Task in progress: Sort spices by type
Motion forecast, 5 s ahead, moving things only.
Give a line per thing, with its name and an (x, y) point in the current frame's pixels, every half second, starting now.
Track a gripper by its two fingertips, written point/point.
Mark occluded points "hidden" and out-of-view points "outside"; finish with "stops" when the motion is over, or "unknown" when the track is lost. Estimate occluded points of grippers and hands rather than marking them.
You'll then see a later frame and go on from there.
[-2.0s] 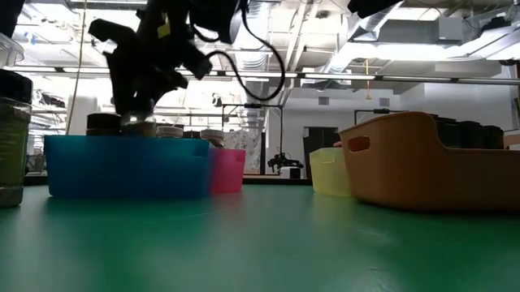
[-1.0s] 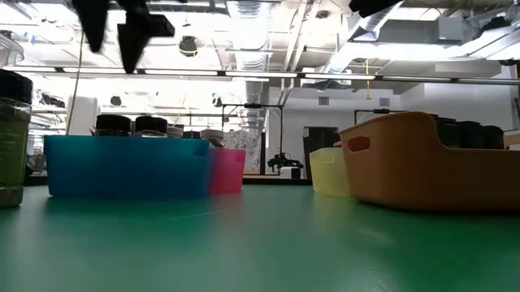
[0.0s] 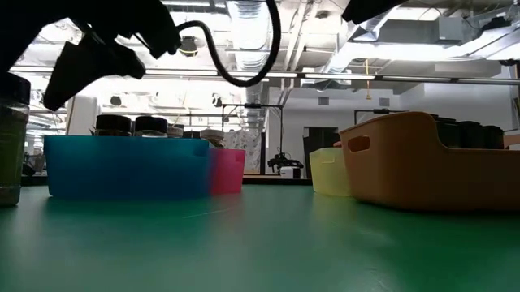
black-lidded jar of green herbs: (3, 139) (3, 140) (8, 134) (16, 123) (58, 100) (121, 69) (148, 86) (141, 103) (136, 106) (151, 99) (168, 78)
robot's left gripper: (38, 106)/outside (29, 124)/outside (8, 141)/outside (3, 134)/outside (59, 89)/(17, 65) (119, 74)/(100, 54) (153, 86)/(142, 74) (133, 107)/(121, 98) (136, 103)/(124, 94) (152, 97)/(141, 88) (196, 55)/(188, 44)
robot's right gripper: (343, 21)/(352, 23) (340, 24)/(350, 26) (343, 20)/(352, 22) (346, 14)/(355, 15) (346, 13)/(355, 15) (347, 12)/(356, 14) (347, 12)/(357, 14) outside/(386, 2) outside/(385, 1) outside/(383, 3) outside

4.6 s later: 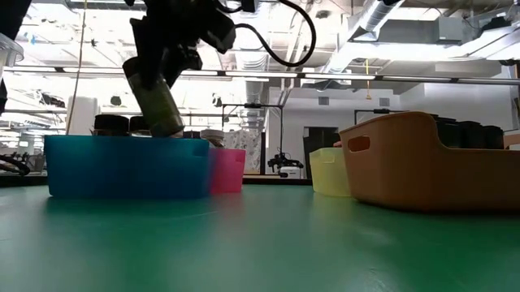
black-lidded jar of green herbs: (154, 97) (171, 73) (189, 49) (187, 39) (169, 43) (186, 36) (207, 27) (209, 24) (209, 25) (210, 26) (235, 27)
robot's left gripper: (152, 97)/(141, 88) (205, 42)/(198, 30) (205, 37)/(201, 23) (190, 43)/(183, 28) (171, 49)/(163, 36) (184, 43)/(183, 23) (203, 33)/(207, 9) (207, 31)/(212, 7) (203, 32)/(207, 8) (220, 40)/(217, 8) outside
robot's right gripper: outside/(383, 3) outside (320, 6)/(332, 8) (256, 27)/(273, 30) (224, 29)/(242, 37) (214, 8)/(231, 18) outside/(232, 9) (193, 37)/(220, 33) (197, 29)/(215, 27) (201, 37)/(218, 36) (230, 36)/(246, 37)

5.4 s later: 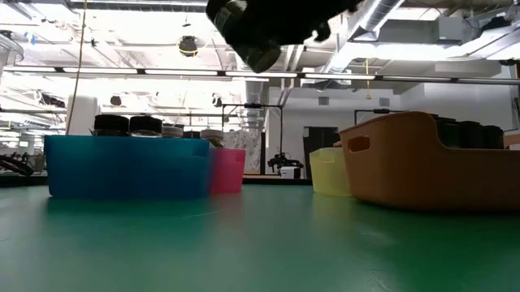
black-lidded jar of green herbs: (243, 31) (242, 10) (244, 5) (245, 2) (244, 1) (238, 3) (193, 47) (193, 78) (192, 110) (191, 141) (189, 145)
robot's left gripper: outside outside outside outside outside outside (210, 26)/(211, 12) (196, 72)/(199, 61) (200, 95)/(203, 87) (207, 116)/(211, 111) (197, 126)/(202, 120)
robot's right gripper: (232, 41)/(250, 44) outside/(239, 10) outside outside outside outside outside outside outside outside outside

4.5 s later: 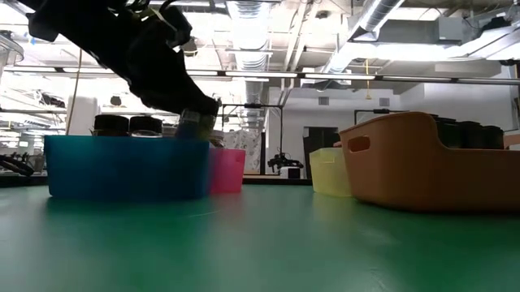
black-lidded jar of green herbs: (191, 141) (189, 145) (187, 149) stops
robot's left gripper: (207, 116)/(211, 111) (197, 126)/(202, 120) (197, 125)/(202, 121) (189, 72)/(194, 62) (169, 38)/(158, 18) (182, 62)/(175, 46) (154, 69)/(146, 56) (125, 66)/(98, 47) (123, 75)/(96, 60) (119, 100)/(94, 80) (118, 103)/(93, 83)
robot's right gripper: outside outside outside outside (313, 15)/(323, 38) (337, 57)/(341, 76) (377, 62)/(380, 82) (410, 50)/(405, 71) (407, 52)/(405, 73) (407, 57)/(405, 77) (407, 57)/(405, 77)

